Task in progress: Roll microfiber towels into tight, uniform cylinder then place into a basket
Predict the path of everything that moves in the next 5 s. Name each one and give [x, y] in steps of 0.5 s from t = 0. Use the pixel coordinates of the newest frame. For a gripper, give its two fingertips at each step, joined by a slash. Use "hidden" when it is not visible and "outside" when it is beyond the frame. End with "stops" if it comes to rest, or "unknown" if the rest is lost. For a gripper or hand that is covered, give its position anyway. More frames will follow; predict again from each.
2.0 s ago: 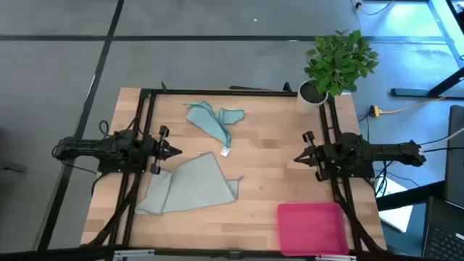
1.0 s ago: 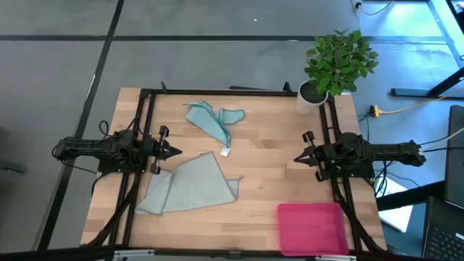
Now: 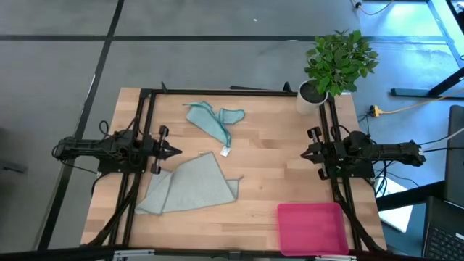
robot's right gripper: [301, 157]/[301, 156] [302, 148]/[302, 148] [287, 131]/[287, 131] [256, 122]/[257, 119] [246, 110]/[250, 107] [241, 110]/[246, 107] [242, 111]/[246, 109] [241, 114]/[244, 112] [244, 110]/[244, 110] stops

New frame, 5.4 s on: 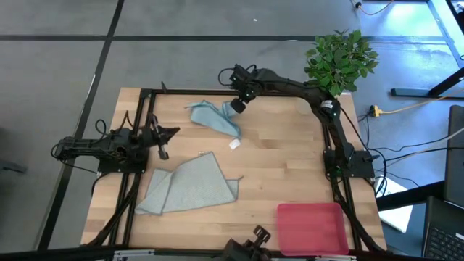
light blue microfiber towel: [217, 118] [219, 116] [221, 119] [221, 133] stops
robot's left gripper: [180, 129]/[180, 129] [181, 127]/[181, 127] [189, 131]/[189, 131] [190, 131]/[190, 131] [198, 128]/[199, 131] [201, 116]/[202, 118] [205, 112]/[206, 113] [204, 112]/[205, 114] [204, 113]/[205, 114] stops
robot's right gripper: [243, 98]/[243, 98] [232, 92]/[232, 92] [233, 107]/[233, 107] [229, 125]/[229, 125] stops

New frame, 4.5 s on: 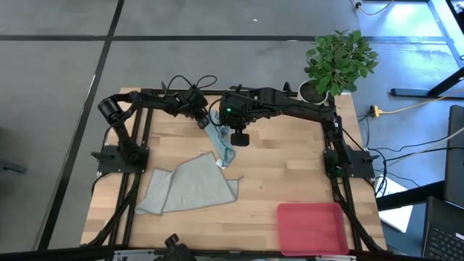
light blue microfiber towel: [220, 136] [220, 136] [220, 136] [220, 136] [220, 136] [220, 136] [220, 135] [220, 135] [221, 131] [220, 123] [220, 123]
robot's left gripper: [205, 114]/[206, 115] [207, 114]/[207, 114] [197, 106]/[197, 106] [199, 111]/[200, 112] [206, 109]/[208, 111] [207, 111]/[209, 113] [208, 112]/[208, 114] [205, 108]/[205, 108] [194, 106]/[194, 106] [176, 112]/[176, 112] [173, 117]/[173, 117]
robot's right gripper: [229, 124]/[229, 124] [230, 124]/[230, 124] [235, 116]/[235, 116] [235, 116]/[235, 116] [234, 115]/[234, 115] [234, 115]/[234, 115] [234, 115]/[234, 115] [236, 116]/[236, 115] [244, 103]/[244, 103] [254, 86]/[254, 86] [252, 86]/[252, 85]

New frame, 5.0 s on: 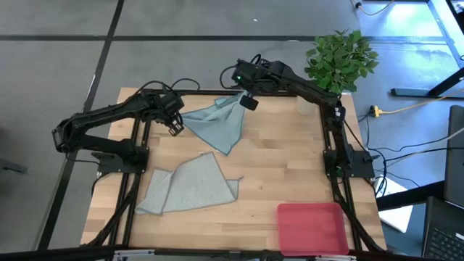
light blue microfiber towel: [220, 123] [220, 122] [221, 122] [222, 122] [222, 122] [222, 122] [222, 122] [222, 122] [220, 121] [211, 119] [207, 109]
robot's left gripper: [173, 117]/[173, 117] [173, 117]/[173, 117] [173, 117]/[173, 117] [173, 118]/[173, 118] [173, 118]/[173, 118] [173, 118]/[173, 118] [173, 118]/[173, 118] [173, 118]/[173, 118] [172, 116]/[172, 116] [167, 112]/[167, 112] [166, 100]/[166, 100]
robot's right gripper: [252, 86]/[252, 85] [239, 110]/[240, 103] [231, 159]/[229, 152] [223, 163]/[221, 157] [229, 157]/[228, 150] [227, 154]/[227, 151] [226, 152]/[226, 152] [225, 150]/[225, 150] [226, 144]/[226, 144] [230, 126]/[230, 126] [246, 95]/[246, 95]

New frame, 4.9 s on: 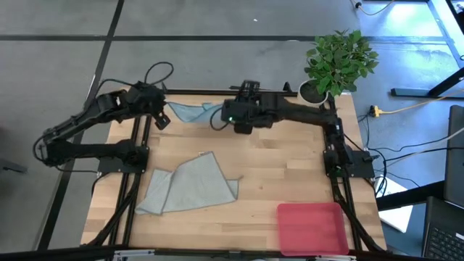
light blue microfiber towel: [206, 112] [212, 96] [220, 101] [219, 102] [219, 102] [219, 102] [219, 96] [219, 75] [219, 94] [219, 112] [220, 120]
robot's left gripper: [166, 103]/[166, 103] [164, 84]/[164, 84] [173, 84]/[173, 84] [174, 87]/[174, 87] [174, 86]/[174, 86] [173, 87]/[173, 87] [174, 71]/[174, 71] [171, 53]/[171, 53] [172, 86]/[172, 86] [175, 108]/[175, 108] [176, 133]/[176, 133]
robot's right gripper: [241, 100]/[241, 100] [260, 79]/[260, 79] [260, 75]/[260, 75] [258, 78]/[258, 78] [258, 77]/[258, 77] [258, 75]/[258, 75] [254, 65]/[254, 65] [259, 44]/[259, 44] [263, 80]/[263, 80] [262, 106]/[262, 106] [261, 128]/[261, 128]

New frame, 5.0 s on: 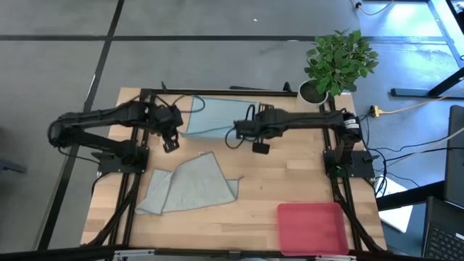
robot's left gripper: [176, 133]/[176, 133] [179, 147]/[179, 147] [181, 136]/[181, 136] [181, 120]/[181, 120] [185, 107]/[185, 107] [188, 107]/[188, 107] [186, 105]/[186, 105] [186, 102]/[186, 102] [187, 98]/[189, 100] [194, 118]/[196, 121] [194, 125]/[195, 128]
robot's right gripper: [261, 128]/[261, 128] [264, 145]/[264, 145] [262, 132]/[262, 132] [260, 113]/[260, 113] [262, 105]/[262, 105] [264, 101]/[264, 101] [259, 99]/[259, 99] [259, 99]/[260, 97] [254, 107]/[257, 101] [245, 125]/[248, 121] [245, 127]/[248, 122]

